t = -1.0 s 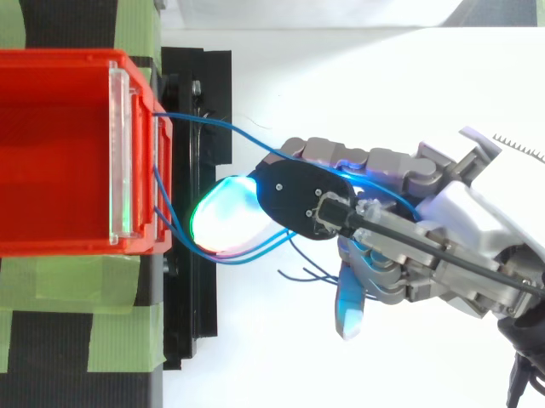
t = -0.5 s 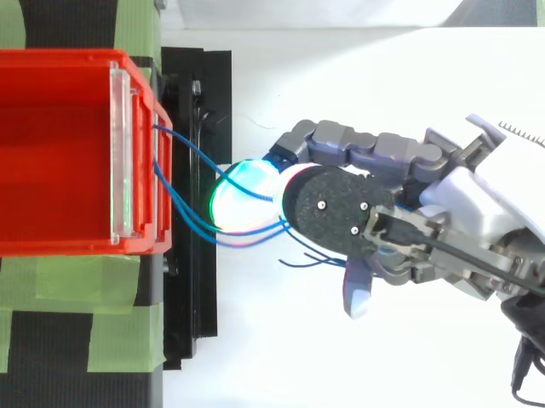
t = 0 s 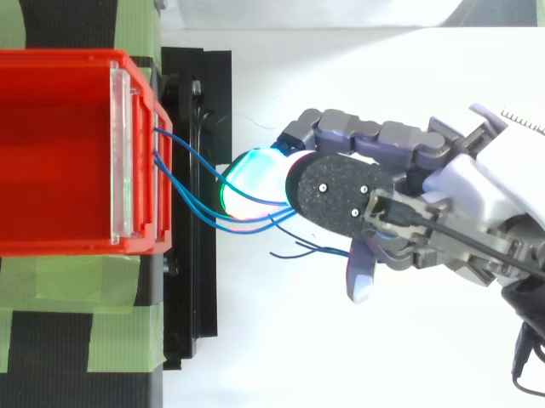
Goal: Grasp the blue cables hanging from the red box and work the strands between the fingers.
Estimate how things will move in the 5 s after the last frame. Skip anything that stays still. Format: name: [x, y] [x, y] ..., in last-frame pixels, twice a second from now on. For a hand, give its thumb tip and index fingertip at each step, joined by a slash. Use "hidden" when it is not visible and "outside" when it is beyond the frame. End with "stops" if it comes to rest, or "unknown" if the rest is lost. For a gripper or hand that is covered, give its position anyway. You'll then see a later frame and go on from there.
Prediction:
blue cables: [254, 209] [254, 207] [256, 209] [259, 212] [260, 214] [260, 215] [260, 218] [260, 218] [260, 223] [260, 224] [255, 224]
five-fingered robot hand: [288, 183]/[229, 200] [278, 175]/[234, 197] [274, 188]/[244, 204] [271, 201]/[254, 211] [259, 219]/[258, 220] [245, 237]/[260, 228] [247, 242]/[259, 232] [250, 239]/[261, 232] [250, 223]/[263, 239] [243, 218]/[263, 241] [254, 235]/[254, 239]

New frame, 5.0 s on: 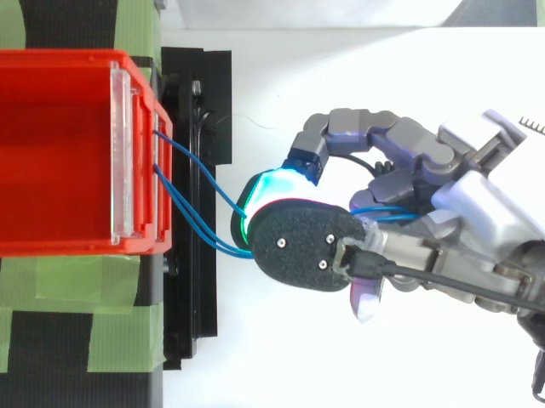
blue cables: [255, 224] [254, 224] [253, 228] [252, 231] [249, 248] [246, 259] [242, 263] [238, 268] stops
five-fingered robot hand: [254, 235]/[254, 239] [237, 238]/[249, 236] [229, 247]/[246, 241] [222, 256]/[243, 245] [209, 287]/[235, 266] [201, 307]/[229, 279] [194, 312]/[220, 282] [185, 316]/[211, 285] stops

